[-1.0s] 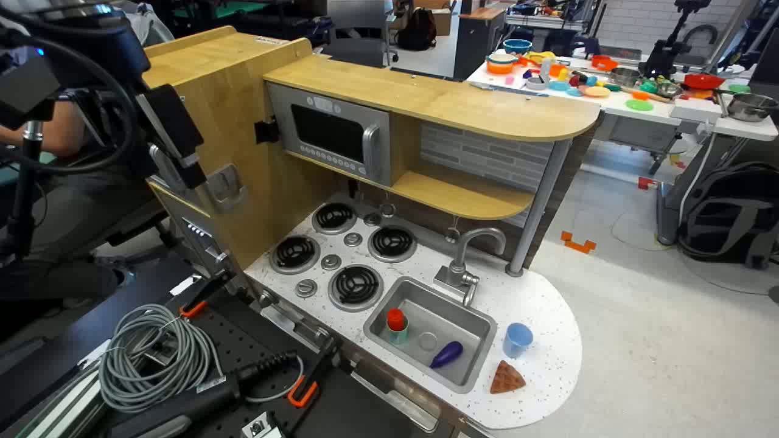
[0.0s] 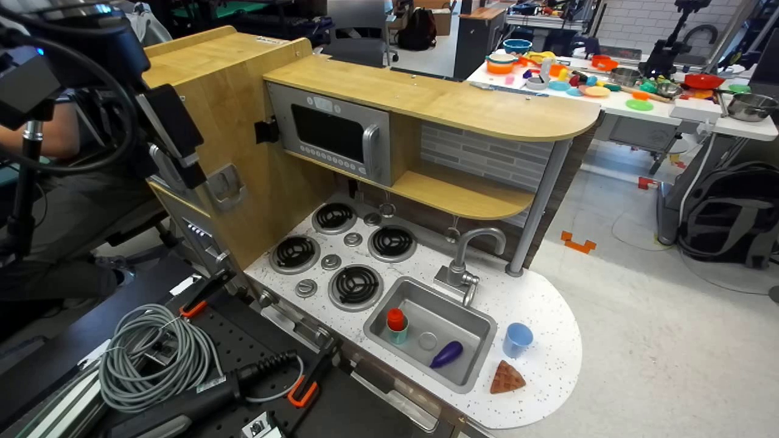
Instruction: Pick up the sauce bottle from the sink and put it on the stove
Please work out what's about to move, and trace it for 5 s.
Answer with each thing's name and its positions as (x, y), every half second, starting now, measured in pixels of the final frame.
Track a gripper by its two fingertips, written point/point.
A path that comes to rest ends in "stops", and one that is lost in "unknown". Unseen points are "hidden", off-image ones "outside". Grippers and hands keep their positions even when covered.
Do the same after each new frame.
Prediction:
gripper: (198, 184)/(154, 176) (198, 185)/(154, 177) (196, 187)/(153, 178) (316, 266)/(270, 247) (385, 310)/(338, 286) (421, 309)/(378, 287) (427, 306)/(387, 289) (420, 308)/(384, 293) (418, 314)/(383, 302) (417, 318)/(382, 306) (417, 320)/(383, 308)

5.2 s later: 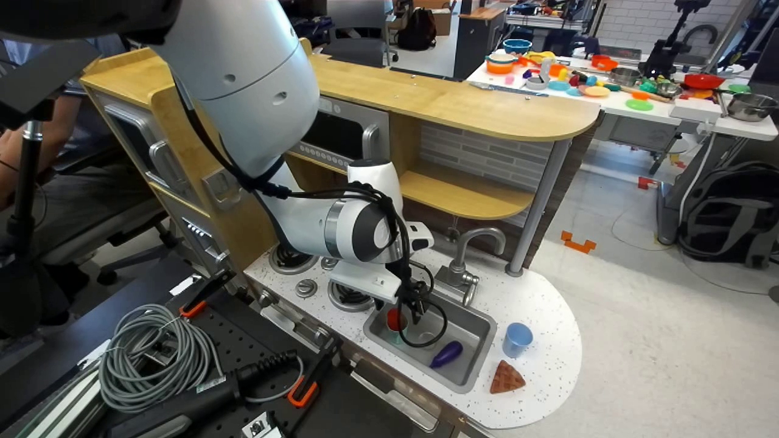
red sauce bottle: (397, 324) (399, 325) (406, 327) (408, 315) (396, 277) (377, 270) (354, 274) (356, 285) stops
teal cup: (398, 331) (400, 332) (407, 335) (414, 337) stops
gripper: (417, 320)/(382, 308) (411, 320)/(389, 313) (405, 318)/(401, 317) (411, 310)/(407, 309) (399, 268)/(395, 266) (371, 244)/(366, 243) (356, 264)/(352, 263) (357, 276)/(353, 275) (360, 276)/(356, 276) (362, 273)/(358, 272) (372, 274)/(354, 271)

